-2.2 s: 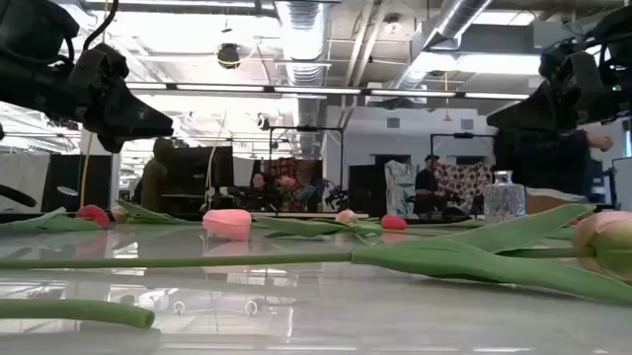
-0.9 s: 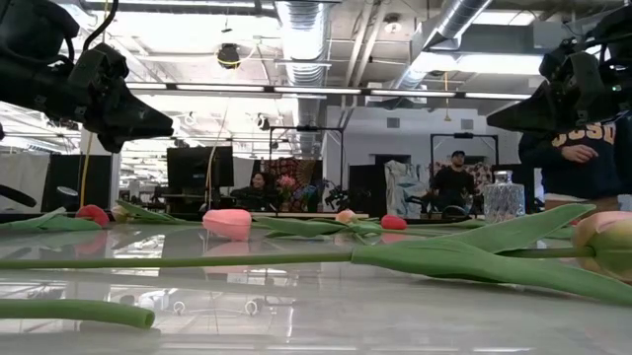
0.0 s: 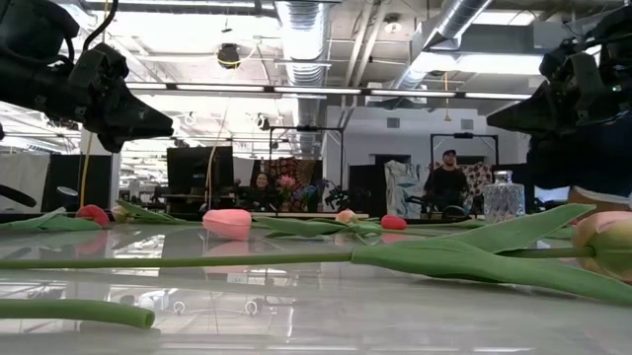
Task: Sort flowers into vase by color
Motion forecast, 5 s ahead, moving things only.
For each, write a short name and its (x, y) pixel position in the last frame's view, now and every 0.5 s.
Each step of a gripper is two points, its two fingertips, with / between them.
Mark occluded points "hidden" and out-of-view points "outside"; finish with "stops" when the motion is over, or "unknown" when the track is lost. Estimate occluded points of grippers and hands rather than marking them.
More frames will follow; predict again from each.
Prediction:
robot's left gripper: (172, 135)/(171, 128) (171, 136)/(171, 126) (172, 132)/(170, 124) (174, 91)/(172, 82) (195, 78)/(193, 68) (242, 78)/(240, 69) (304, 88)/(301, 82) (368, 132)/(370, 125) (399, 206)/(403, 210) (381, 237)/(385, 244) (376, 240)/(376, 240)
robot's right gripper: (487, 122)/(486, 123) (487, 122)/(486, 123) (485, 116)/(485, 118) (487, 83)/(486, 85) (461, 71)/(460, 75) (442, 72)/(440, 77) (462, 114)/(455, 118) (471, 129)/(452, 136) (490, 141)/(469, 146) stops

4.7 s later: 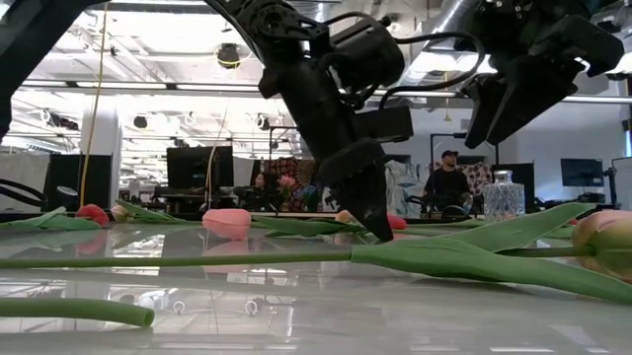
pink tulip with green stem: (301, 228) (295, 209) (259, 129) (189, 65) (199, 21) (244, 1) (289, 5) (303, 8) (305, 8) (309, 9) (327, 5)
robot's left gripper: (380, 242)/(383, 247) (371, 222)/(371, 222) (311, 136)/(311, 136) (213, 76)/(213, 76) (218, 39)/(218, 39) (277, 8)/(277, 8) (314, 22)/(314, 22) (324, 28)/(324, 28) (325, 27)/(323, 29) outside outside
robot's right gripper: (489, 141)/(468, 146) (488, 141)/(468, 147) (478, 146)/(463, 151) (464, 134)/(450, 141) (392, 43)/(390, 73) (349, 11)/(349, 50) (340, 3)/(338, 41) (338, 27)/(339, 55) (338, 46)/(338, 47) (334, 49)/(335, 51) outside

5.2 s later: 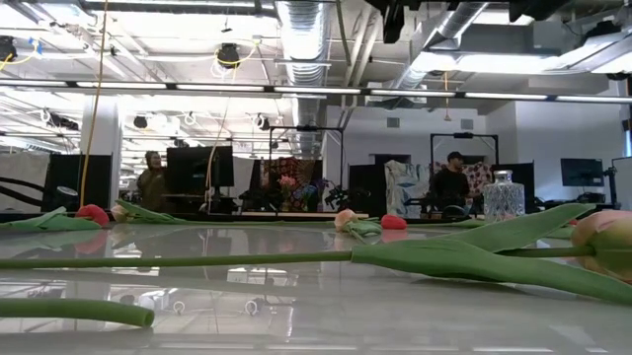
pink tulip with green stem: (337, 2) (337, 2) (337, 3) (336, 3) (335, 3) hidden hidden (427, 37) (456, 46) (450, 48) (441, 59)
robot's left gripper: outside outside outside outside outside (339, 6)/(339, 6) (380, 29)/(380, 29) (453, 59)/(453, 59) (484, 63)/(484, 63) (473, 64)/(473, 64) (467, 79)/(467, 79)
robot's right gripper: outside outside outside outside outside (375, 42)/(373, 64) (436, 57)/(435, 75) (483, 62)/(480, 82) (509, 61)/(507, 82) (519, 46)/(515, 68) (516, 47)/(513, 68)

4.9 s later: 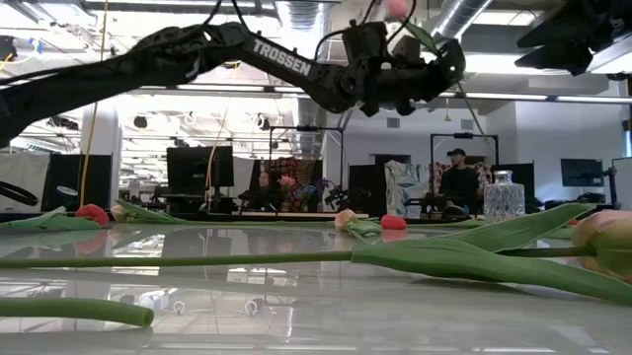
pink tulip with green stem: (439, 58) (448, 62) (448, 62) (446, 64) (445, 74) (445, 86) (448, 93) (450, 100) stops
robot's left gripper: (466, 74)/(466, 74) (474, 83)/(474, 83) (474, 82)/(474, 82) (470, 84)/(470, 84) (470, 82)/(470, 82) (472, 101)/(472, 101) (474, 105)/(474, 105) (477, 112)/(481, 110) (486, 127)/(491, 124) (478, 129)/(488, 123) (461, 131)/(471, 126)

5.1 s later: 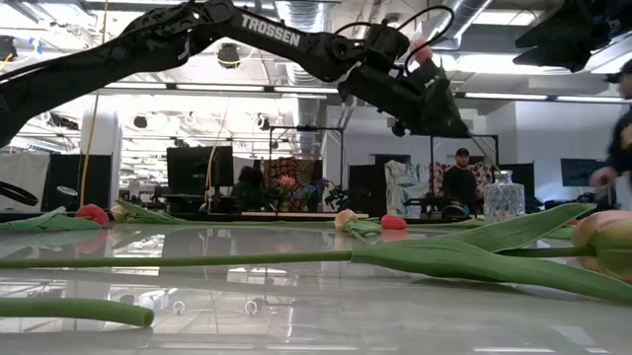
pink tulip with green stem: (452, 100) (451, 100) (451, 102) (453, 104) (454, 106) (454, 106) (454, 106) (454, 106) (454, 106) (454, 109) (455, 114)
robot's left gripper: (457, 134)/(467, 129) (440, 140)/(446, 138) (425, 153)/(429, 152) (409, 168)/(407, 168) (413, 126)/(409, 124) (396, 60)/(386, 51) (374, 21)/(366, 9) (338, 9)/outside (304, 7)/(304, 4) (285, 1)/(285, 1) (285, 2)/(285, 2)
robot's right gripper: (515, 47)/(512, 65) (515, 47)/(512, 65) (514, 49)/(511, 65) (513, 49)/(511, 65) (512, 49)/(511, 65) (502, 63)/(502, 76) (470, 112)/(476, 112) (442, 124)/(442, 124) (430, 127)/(430, 127) (424, 115)/(424, 115) (436, 119)/(436, 118)

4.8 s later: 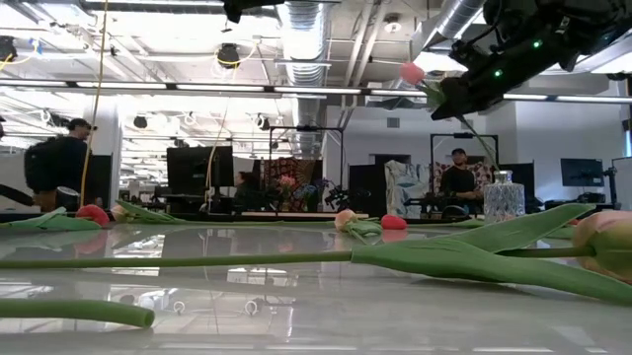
robot's left gripper: (285, 1)/(285, 1) (285, 3)/(285, 2) (285, 3)/(285, 2) (283, 8)/(283, 8) (257, 28)/(257, 28) outside outside outside outside outside outside
robot's right gripper: (431, 118)/(432, 118) (448, 109)/(448, 109) (467, 107)/(468, 107) (465, 105)/(465, 105) (473, 90)/(472, 91) (464, 91)/(464, 92) (459, 87)/(459, 88) (479, 65)/(478, 66) (480, 63)/(479, 65) (482, 69)/(480, 71) (479, 71)/(478, 72)

